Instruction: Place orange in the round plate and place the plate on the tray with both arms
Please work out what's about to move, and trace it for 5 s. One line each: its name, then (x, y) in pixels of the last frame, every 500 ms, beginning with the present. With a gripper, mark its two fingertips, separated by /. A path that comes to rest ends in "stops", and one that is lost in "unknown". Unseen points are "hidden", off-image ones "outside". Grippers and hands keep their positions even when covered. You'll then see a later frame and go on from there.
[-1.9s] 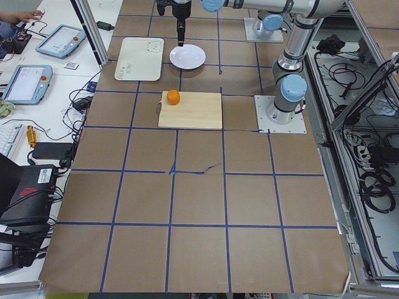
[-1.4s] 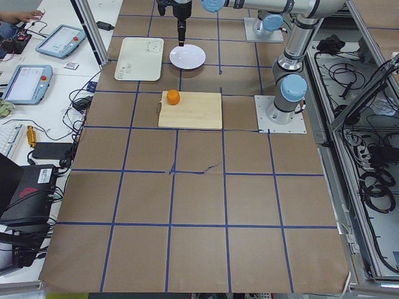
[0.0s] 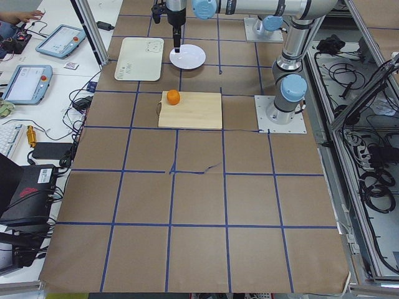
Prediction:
orange: (173, 97) (173, 97) (173, 97) (173, 97) (174, 97) (171, 83) (176, 73) (182, 65) (187, 57) stops
robot's left gripper: (179, 53)/(178, 41) (174, 71)/(174, 59) (172, 90)/(172, 78) (173, 102)/(175, 91) (173, 104)/(175, 95) (171, 92)/(172, 83) (180, 70)/(177, 63) (189, 60)/(185, 52) (185, 59)/(180, 49) (172, 63)/(168, 51) (179, 48)/(177, 36)
robot's right gripper: outside outside outside outside outside outside outside outside outside (181, 13)/(182, 9) (183, 32)/(185, 32)

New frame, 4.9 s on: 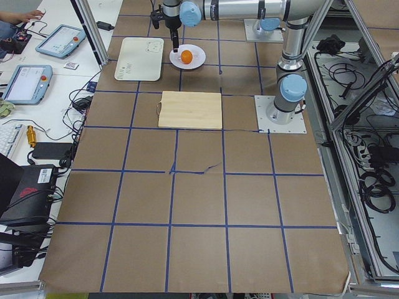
orange: (186, 57) (186, 57) (186, 57) (186, 57) (185, 56) (179, 51) (173, 47) (166, 44) (152, 46) (143, 49) (143, 53)
white round plate: (188, 57) (188, 57) (188, 57) (188, 57) (186, 56) (181, 51) (175, 46) (167, 44) (153, 46) (145, 49) (144, 52)
robot's left gripper: (177, 53)/(174, 41) (185, 37)/(183, 25) (191, 36)/(190, 24) (192, 36)/(191, 24) stops
robot's right gripper: (182, 28)/(183, 26) (185, 43)/(187, 43) (189, 49)/(191, 51) (191, 53)/(192, 55) (191, 55)/(193, 56) (192, 56)/(192, 56) (189, 52)/(189, 52) (174, 43)/(174, 43) (155, 42)/(155, 43) (153, 49)/(153, 49) (153, 52)/(153, 52)

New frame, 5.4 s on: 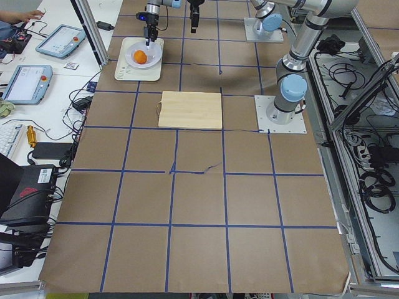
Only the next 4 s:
robot's right gripper: (149, 50)/(153, 51) (146, 43)/(152, 41) (148, 26)/(152, 21) (165, 14)/(168, 7) (179, 1)/outside outside stops

